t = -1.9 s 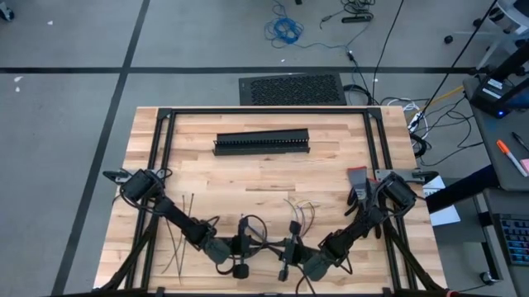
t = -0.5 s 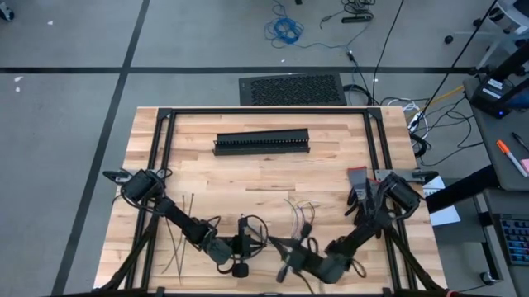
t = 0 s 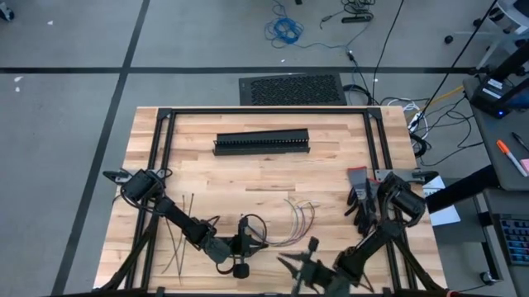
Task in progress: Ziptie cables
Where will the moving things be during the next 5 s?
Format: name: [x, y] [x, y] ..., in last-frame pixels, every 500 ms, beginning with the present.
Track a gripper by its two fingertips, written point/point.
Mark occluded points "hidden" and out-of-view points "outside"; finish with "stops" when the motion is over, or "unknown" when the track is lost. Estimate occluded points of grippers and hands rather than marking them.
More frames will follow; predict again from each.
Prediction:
black zip tie: [263, 238] [263, 238] [264, 238] [265, 240] [267, 245] [267, 246] [266, 245] [264, 245] [264, 247] stops
robot's left gripper: [268, 248]/[268, 248] [268, 249]/[268, 249] [268, 249]/[268, 249] [268, 246]/[268, 251] [263, 251]/[261, 259] [261, 250]/[260, 257] [261, 243]/[260, 250] [257, 243]/[255, 249] [261, 249]/[259, 256] [265, 249]/[264, 255] [264, 253]/[264, 254]
robot's right gripper: [277, 256]/[278, 253] [260, 247]/[263, 238] [259, 243]/[259, 243] [260, 241]/[260, 241] [264, 245]/[264, 245] [264, 245]/[264, 245] [261, 245]/[261, 245] [259, 243]/[259, 243] [258, 247]/[258, 247] [257, 251]/[257, 251] [257, 251]/[257, 251]

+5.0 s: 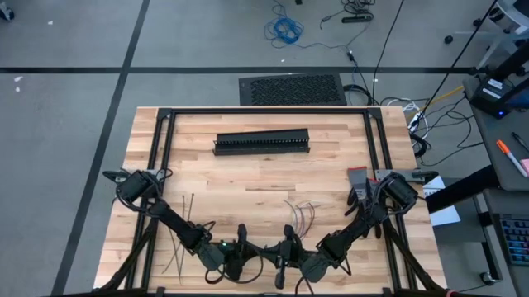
robot's left gripper: [264, 253]/[264, 254] [262, 253]/[262, 253] [258, 254]/[258, 254] [258, 253]/[258, 253] [260, 246]/[259, 254] [259, 244]/[257, 256] [250, 234]/[250, 246] [256, 239]/[257, 252] [262, 240]/[263, 252] [263, 241]/[263, 254] [263, 246]/[263, 259]
robot's right gripper: [257, 251]/[257, 251] [257, 247]/[257, 247] [256, 239]/[256, 239] [256, 235]/[256, 235] [256, 238]/[256, 238] [258, 238]/[258, 238] [259, 238]/[259, 238] [259, 238]/[259, 238] [260, 241]/[260, 241] [259, 241]/[259, 241] [260, 235]/[260, 235]

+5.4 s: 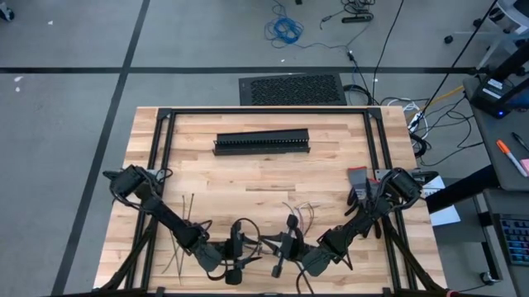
robot's right gripper: [258, 236]/[258, 236] [258, 242]/[258, 242] [258, 243]/[258, 243] [258, 244]/[258, 244] [259, 241]/[259, 241] [261, 237]/[261, 237] [263, 239]/[264, 234] [276, 255]/[282, 241] [262, 255]/[266, 244] [258, 250]/[260, 245] [258, 248]/[258, 248]

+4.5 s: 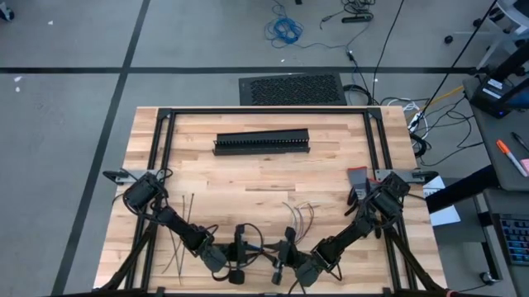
black zip tie: [262, 249] [261, 244] [259, 238] [258, 243] [256, 251] [256, 256] [262, 244] [265, 240] [266, 238] [263, 236] [260, 236]
robot's right gripper: [258, 250]/[260, 245] [258, 248]/[258, 248] [256, 243]/[256, 243] [259, 238]/[259, 238] [258, 242]/[258, 242] [261, 237]/[261, 237] [263, 226]/[263, 226] [265, 222]/[265, 222] [265, 220]/[265, 220] [264, 221]/[264, 221] [260, 226]/[261, 225]

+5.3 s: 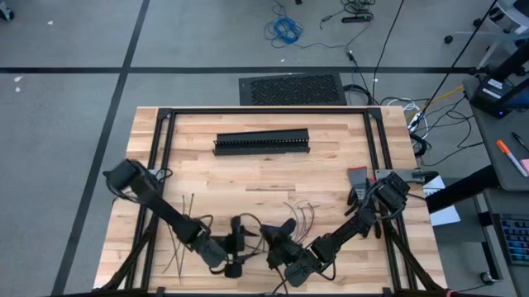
multicolored wire bundle: [286, 234] [286, 234] [286, 234] [286, 234] [286, 234] [286, 233] [285, 223] [283, 210] stops
black zip tie: [263, 237] [263, 240] [265, 219] [265, 219] [266, 218] [267, 215] [255, 203] [251, 187] stops
robot's left gripper: [259, 239]/[259, 256] [240, 228]/[242, 245] [228, 237]/[229, 255] [244, 252]/[243, 270] [251, 246]/[251, 263] [254, 243]/[254, 255] [249, 230]/[249, 234] [232, 210]/[233, 214] [221, 224]/[223, 228] [197, 207]/[199, 210] [195, 205]/[197, 208]
robot's right gripper: [260, 228]/[261, 225] [255, 247]/[257, 238] [274, 269]/[276, 258] [274, 276]/[275, 271] [271, 260]/[272, 255] [275, 251]/[276, 248] [269, 229]/[269, 229] [264, 216]/[265, 216] [259, 232]/[262, 224] [270, 256]/[272, 250] [267, 250]/[268, 247]

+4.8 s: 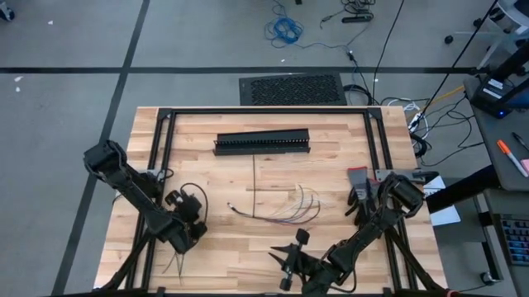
black slotted cable duct: [262, 146] [262, 146] [262, 146] [262, 146] [262, 146] [262, 146] [262, 146] [262, 146] [263, 146] [264, 154] [264, 177]
robot's left gripper: [196, 205]/[198, 208] [188, 210]/[190, 213] [172, 216]/[174, 219] [207, 199]/[209, 203] [213, 174]/[214, 176] [223, 151]/[224, 153] [222, 134]/[226, 145] [234, 140]/[237, 150] [234, 141]/[236, 151] [234, 153]/[237, 163] [227, 181]/[229, 190]
robot's right gripper: [268, 252]/[270, 248] [269, 254]/[270, 251] [269, 255]/[270, 251] [278, 216]/[280, 214] [286, 175]/[288, 172] [296, 163]/[299, 155] [297, 163]/[300, 156] [295, 158]/[295, 151] [297, 148]/[299, 141] [301, 159]/[302, 156] [304, 184]/[304, 184]

